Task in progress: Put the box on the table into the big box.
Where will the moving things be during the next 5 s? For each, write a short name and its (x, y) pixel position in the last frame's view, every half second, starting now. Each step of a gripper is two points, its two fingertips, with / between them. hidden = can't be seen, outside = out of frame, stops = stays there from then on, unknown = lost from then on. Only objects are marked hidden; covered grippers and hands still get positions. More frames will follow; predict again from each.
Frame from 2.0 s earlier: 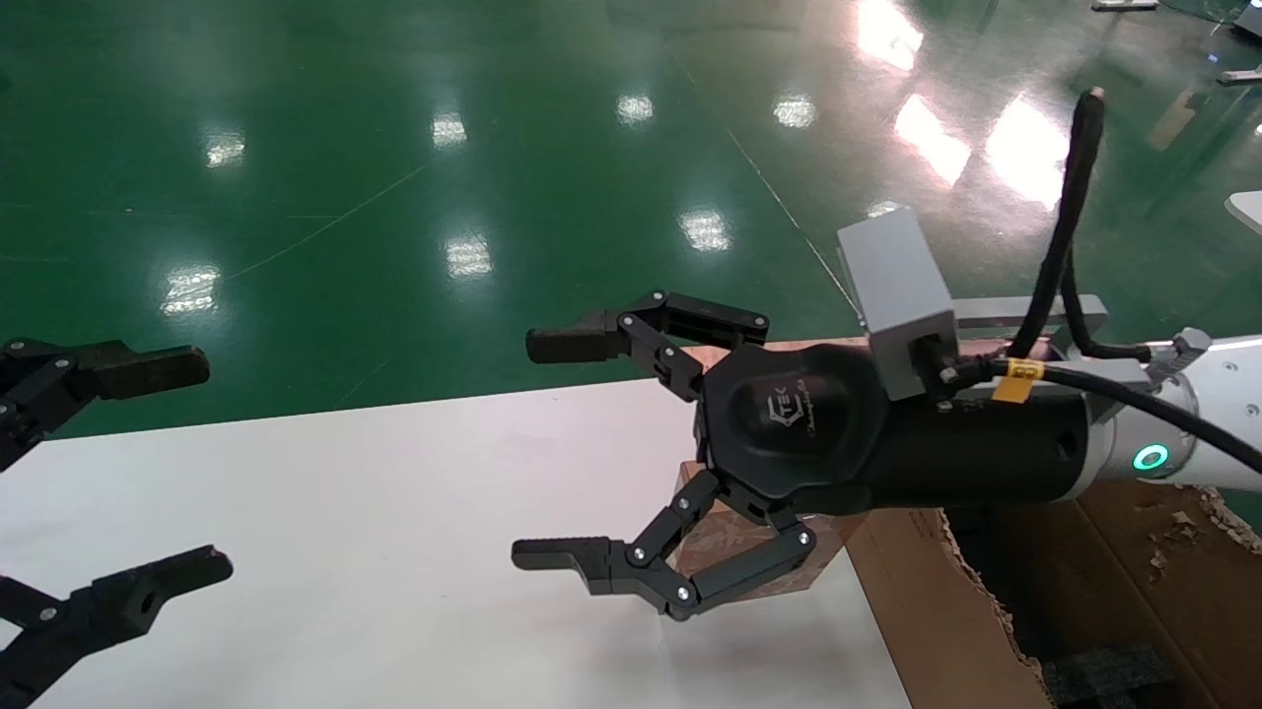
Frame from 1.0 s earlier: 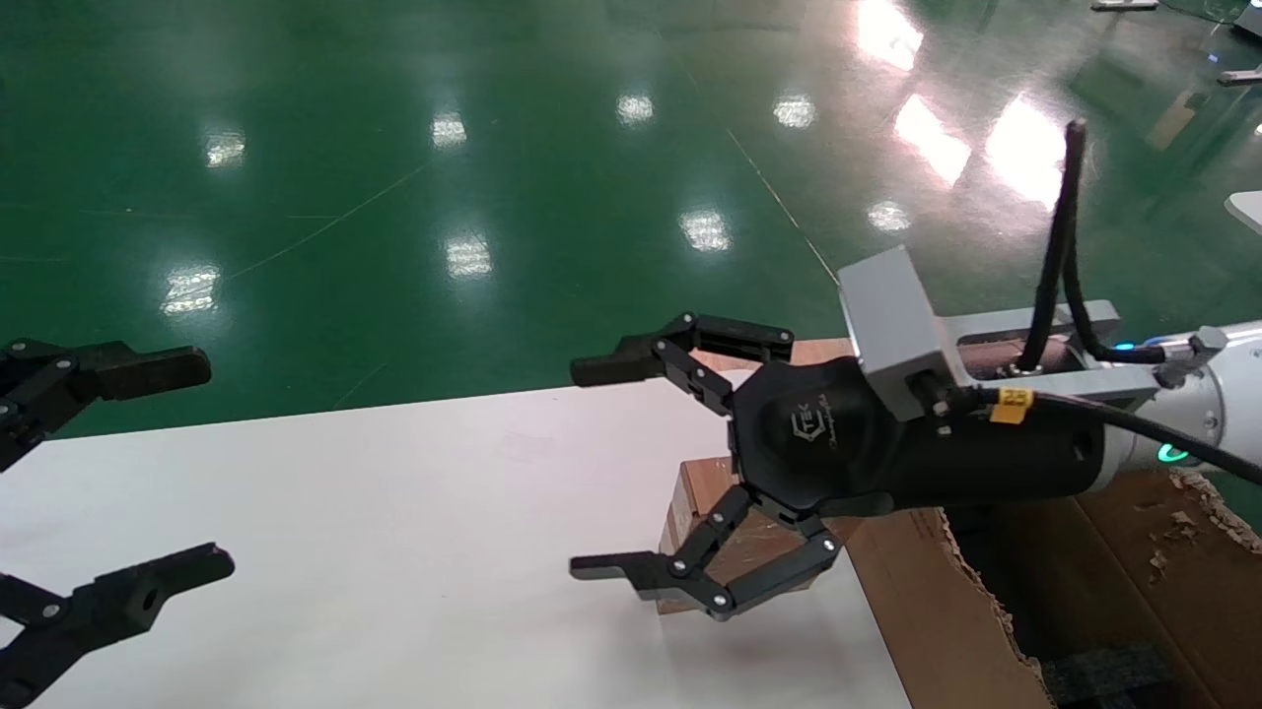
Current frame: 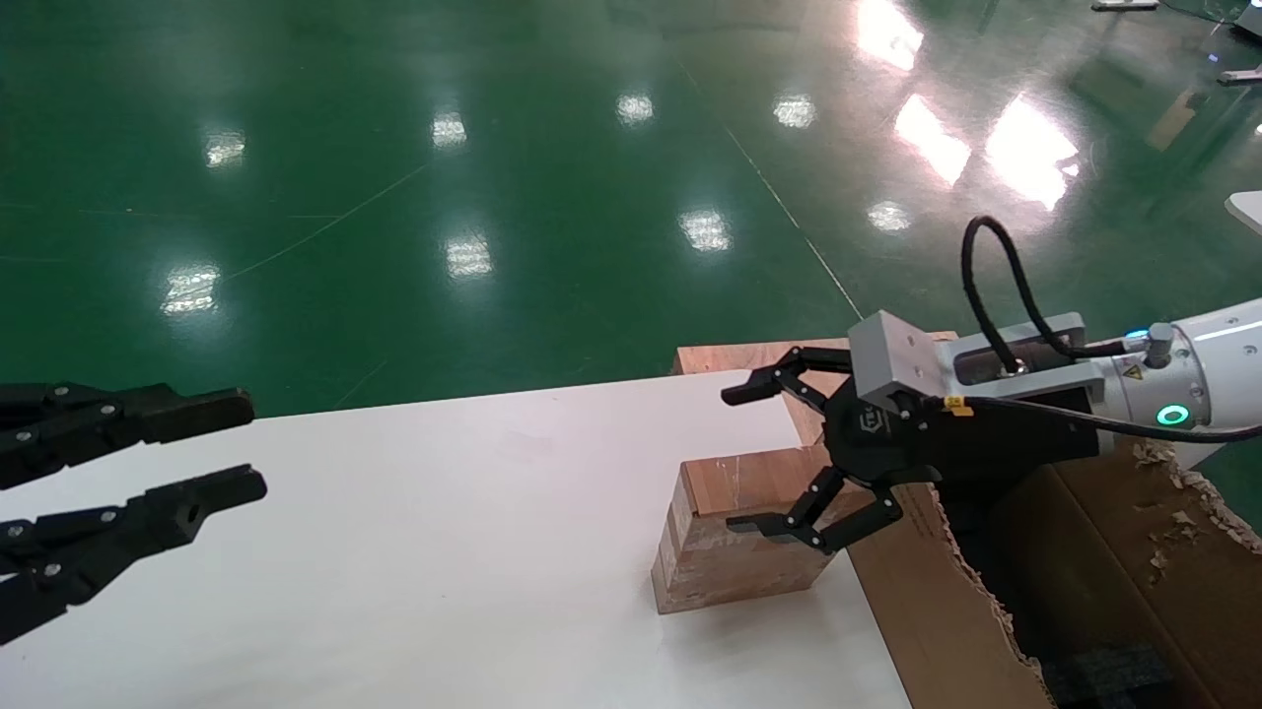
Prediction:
small brown cardboard box: (755, 528) (755, 528) (755, 528) (755, 528) (755, 528) (756, 528) (758, 530) (759, 532) (825, 412) (1045, 234) (1181, 425)
left gripper: (250, 406)/(262, 483) (256, 429)/(261, 455) (256, 435)/(258, 447) (256, 435)/(258, 447) (256, 435)/(258, 447) (252, 426)/(257, 460) (243, 403)/(255, 492) (233, 380)/(252, 524) (245, 400)/(259, 493) (256, 425)/(262, 461) (256, 435)/(258, 447)
right gripper: (722, 396)/(726, 524) (733, 416)/(742, 542) (745, 436)/(758, 560) (749, 429)/(761, 546) (755, 429)/(767, 545) (756, 437)/(766, 545) (751, 446)/(759, 535) (747, 455)/(751, 524) (846, 318)/(815, 387) (1124, 126)/(1059, 183) (1258, 321)/(1213, 356)

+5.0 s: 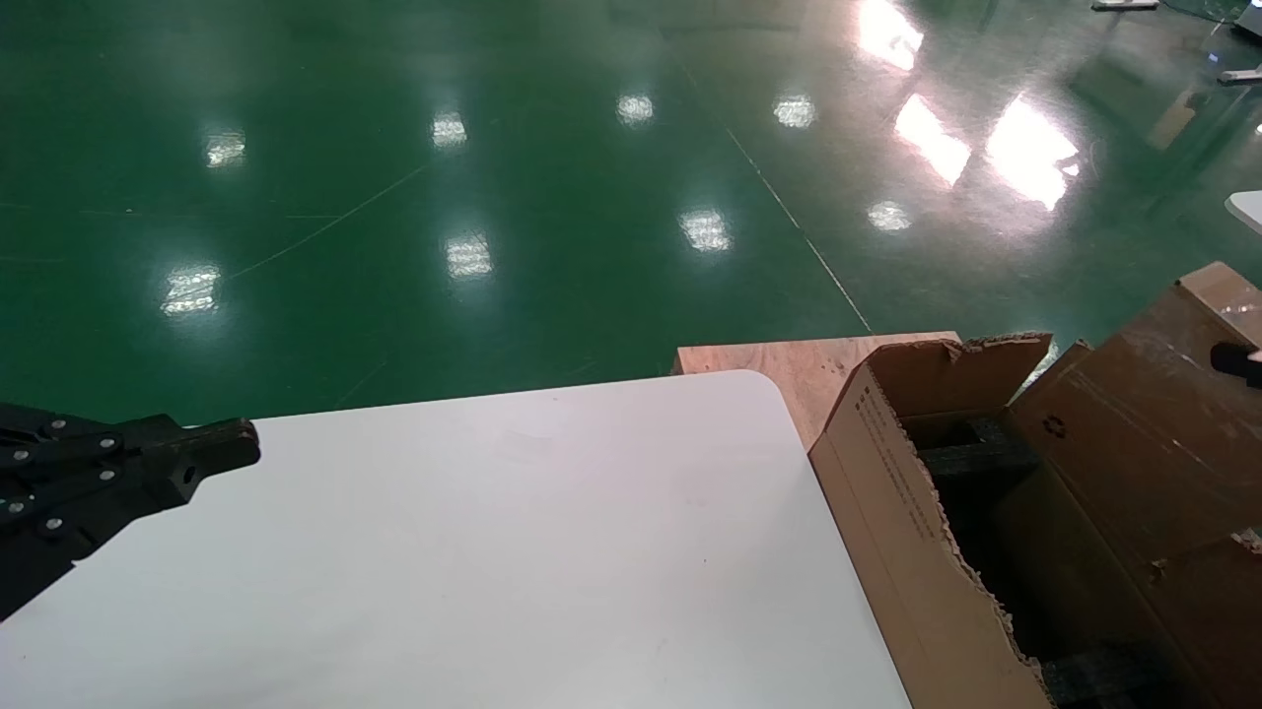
small brown cardboard box: (1181, 425) (1183, 463) (1155, 496) (1142, 522) (1135, 536) (1135, 535) (1137, 532) (1136, 535) (1126, 536) (1122, 546) (1116, 551)
right gripper: (1258, 321)/(1213, 356) (1252, 360)/(1209, 392) (1211, 404)/(1169, 427) (1189, 439)/(1150, 459) (1181, 463)/(1141, 481) (1183, 463)/(1144, 481) (1186, 459)/(1146, 477) (1184, 462)/(1144, 480) (1163, 465)/(1124, 483) (1152, 481)/(1110, 496) (1144, 494)/(1098, 508)

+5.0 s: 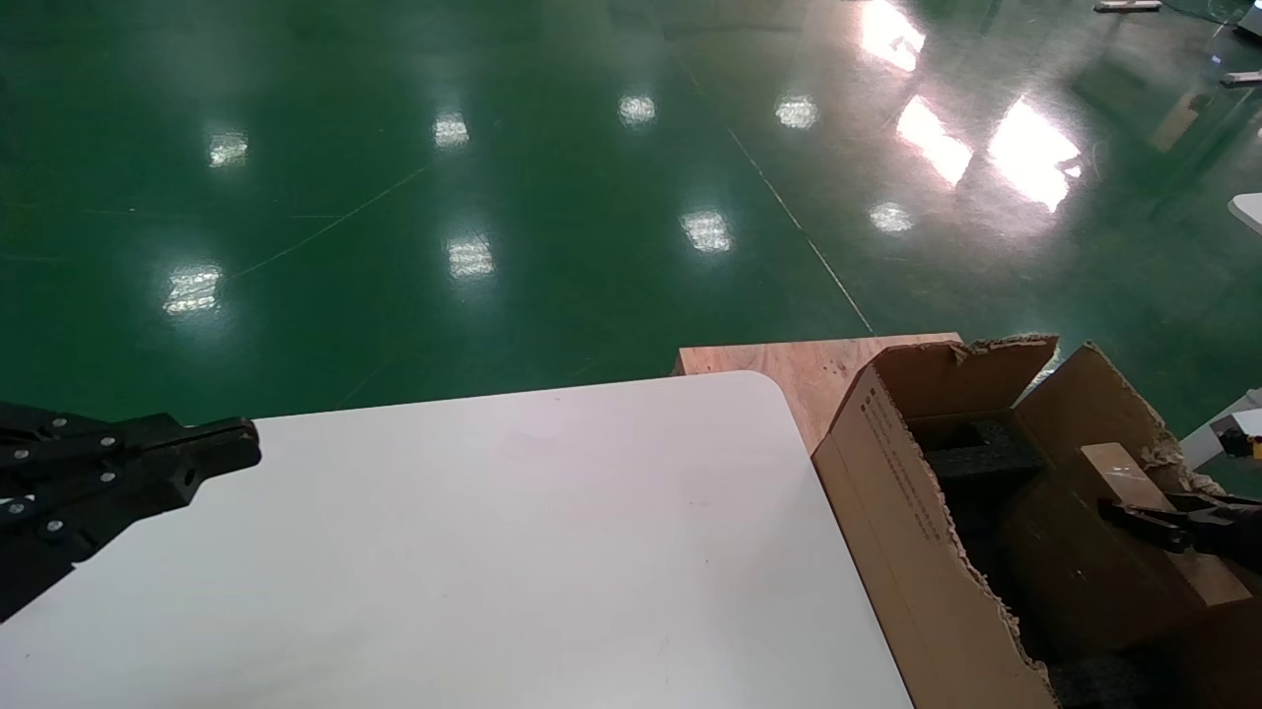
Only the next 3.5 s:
small brown cardboard box: (1116, 551) (1075, 553) (1058, 568) (1041, 583) stops
left gripper: (256, 433)/(260, 451) (250, 408)/(262, 481) (229, 386)/(246, 521) (207, 364)/(231, 561) stops
right gripper: (1144, 494)/(1098, 508) (1155, 512)/(1098, 524) (1061, 384)/(998, 419) (966, 256)/(897, 315) (929, 238)/(862, 305) (808, 228)/(749, 303) (672, 244)/(623, 343) (586, 266)/(542, 394)

